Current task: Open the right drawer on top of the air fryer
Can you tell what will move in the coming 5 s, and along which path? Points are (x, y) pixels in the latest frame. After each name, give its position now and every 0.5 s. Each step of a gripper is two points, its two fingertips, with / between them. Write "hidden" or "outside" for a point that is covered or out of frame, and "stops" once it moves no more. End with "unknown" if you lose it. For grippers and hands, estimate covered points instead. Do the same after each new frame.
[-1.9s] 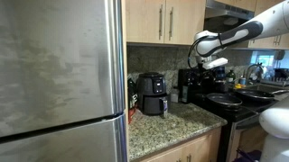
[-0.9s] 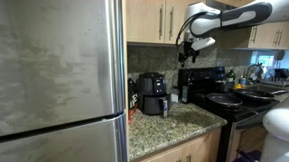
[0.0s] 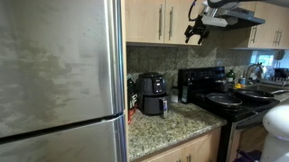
gripper: (198, 44)/(187, 43) (195, 30)/(184, 27) (192, 27)/(181, 23) (180, 30)/(170, 27) (178, 32)/(168, 30) (177, 29)/(169, 28) (177, 26)/(171, 25) (173, 25)/(171, 25) (176, 25)/(174, 24) (179, 24)/(177, 23) (181, 23)/(178, 23)

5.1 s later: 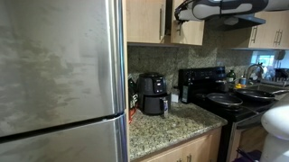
light wooden cabinet door: (188, 22) (195, 21) (197, 21) (204, 21) (207, 21) (208, 21) stops
gripper: (181, 23)/(179, 23) (197, 20)/(195, 20) (201, 20)/(199, 19) (213, 18)/(210, 18) (222, 16)/(220, 16) (266, 22)/(263, 22) (256, 36)/(244, 35) (234, 26)/(215, 20) (212, 13)/(199, 5) (203, 10)/(191, 0) (201, 13)/(190, 4)

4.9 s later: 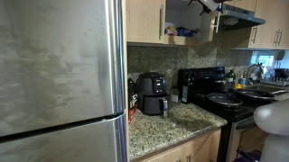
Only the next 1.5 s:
light wooden cabinet door: (208, 21) (218, 21) (230, 21) (230, 21)
gripper: (201, 13)/(190, 4) (224, 7)/outside (274, 14)/(260, 8) (257, 43)/(244, 35)

